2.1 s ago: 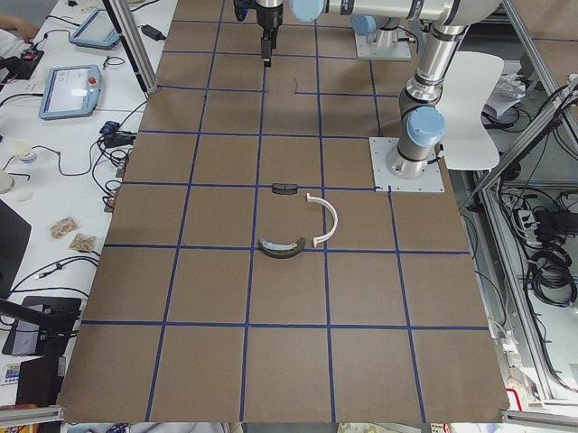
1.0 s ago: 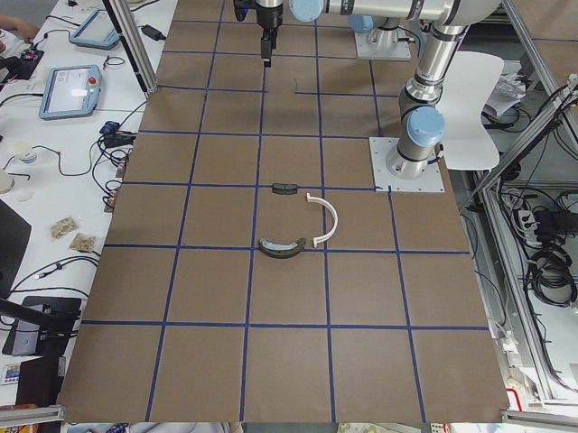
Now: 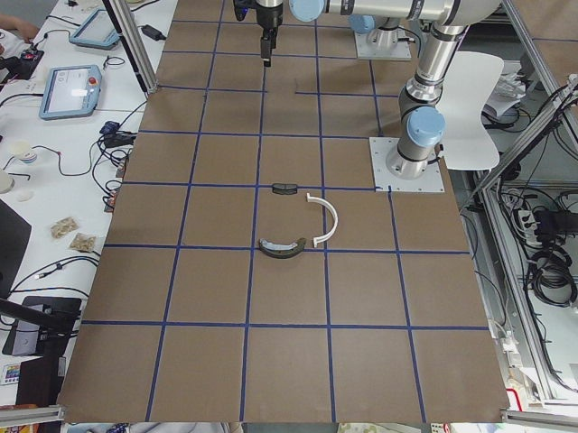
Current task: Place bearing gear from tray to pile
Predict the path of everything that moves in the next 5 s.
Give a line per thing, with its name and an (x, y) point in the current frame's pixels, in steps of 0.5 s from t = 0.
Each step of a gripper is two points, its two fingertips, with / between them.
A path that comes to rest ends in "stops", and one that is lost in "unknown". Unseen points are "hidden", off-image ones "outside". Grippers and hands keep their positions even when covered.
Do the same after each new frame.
small black bearing gear: hidden hidden hidden hidden hidden hidden hidden (243, 46) (250, 66) (259, 92) (259, 92)
robot's right gripper: outside outside outside outside outside outside outside (243, 37)/(246, 34) (258, 77)/(260, 74) (259, 82)/(263, 75) (255, 37)/(260, 25)

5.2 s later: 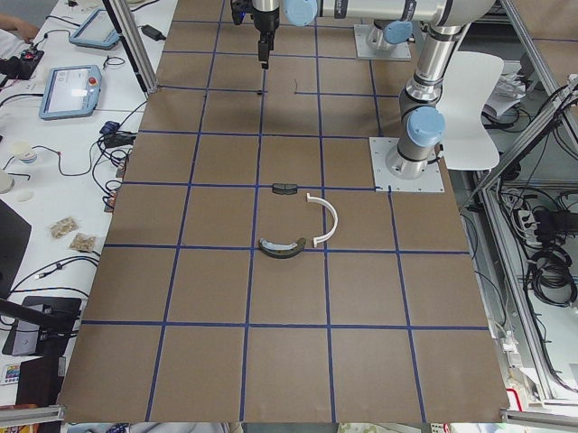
small black bearing gear: (259, 92) (259, 92) (259, 92) hidden hidden hidden (259, 94) (256, 108) (251, 125) (248, 144) (264, 192)
robot's left gripper: (265, 69)/(269, 52) (257, 71)/(261, 52) (260, 82)/(261, 65) (260, 90)/(261, 75) (259, 98)/(260, 84) (260, 101)/(259, 88) (259, 99)/(259, 93) (256, 94)/(256, 90) (249, 107)/(250, 103) (249, 146)/(251, 142) (265, 196)/(267, 190)
robot's right gripper: (255, 16)/(259, 3) outside outside outside outside outside outside outside outside outside outside

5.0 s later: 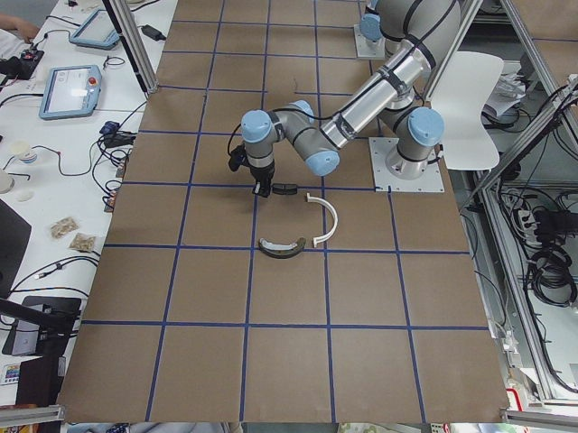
small black bearing gear: (265, 195) (279, 206) (288, 213) stops
small black bearing gear: hidden hidden (266, 25) hidden hidden hidden (265, 95) stops
robot's left gripper: (266, 198)/(268, 192) (285, 211)/(287, 206) (283, 215)/(288, 201) (261, 199)/(272, 179) (248, 171)/(261, 153) (238, 144)/(251, 128) (241, 106)/(249, 90) (253, 92)/(256, 76) (257, 99)/(260, 84) (260, 101)/(262, 88) (263, 99)/(265, 89)
robot's right gripper: outside outside (268, 49)/(268, 46) (268, 81)/(268, 78) (268, 92)/(267, 87) (261, 63)/(258, 50) (266, 7)/outside outside outside outside outside

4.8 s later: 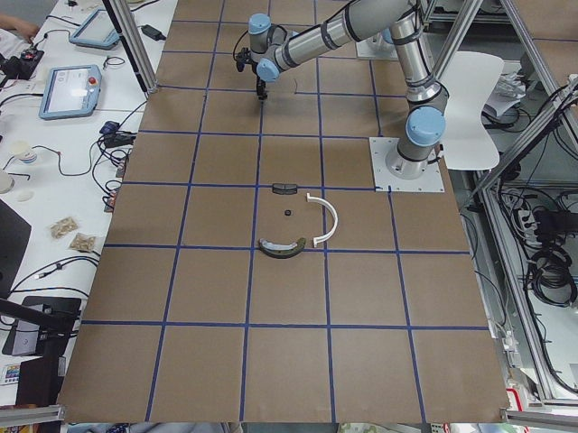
small black bearing gear: (265, 95) (265, 95) (265, 95) (263, 92) (261, 104) (261, 138) (271, 165) (281, 193) (285, 202) stops
robot's left gripper: (262, 100)/(264, 89) (263, 99)/(265, 89) (264, 98)/(265, 93) (263, 94)/(264, 91) (259, 102)/(261, 98) (261, 149)/(263, 145) (275, 194)/(278, 189) (283, 202)/(285, 197) (284, 203)/(286, 198) (285, 206)/(287, 201) (280, 208)/(286, 194)

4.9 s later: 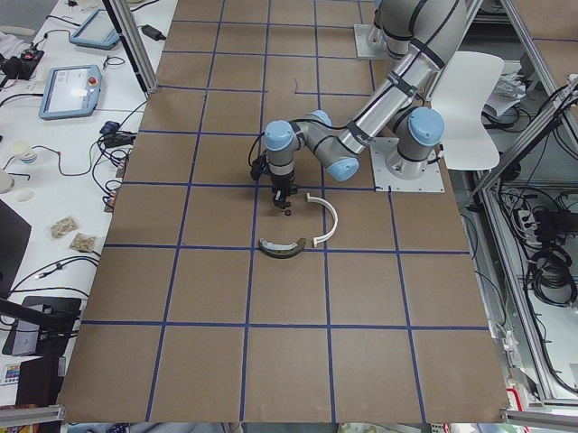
robot's left gripper: (283, 208)/(287, 197) (258, 182)/(269, 165) (248, 102)/(259, 86) (260, 61)/(267, 45) (260, 74)/(264, 57) (259, 75)/(262, 58) (258, 74)/(261, 57) (258, 76)/(262, 58) (258, 74)/(262, 57) stops

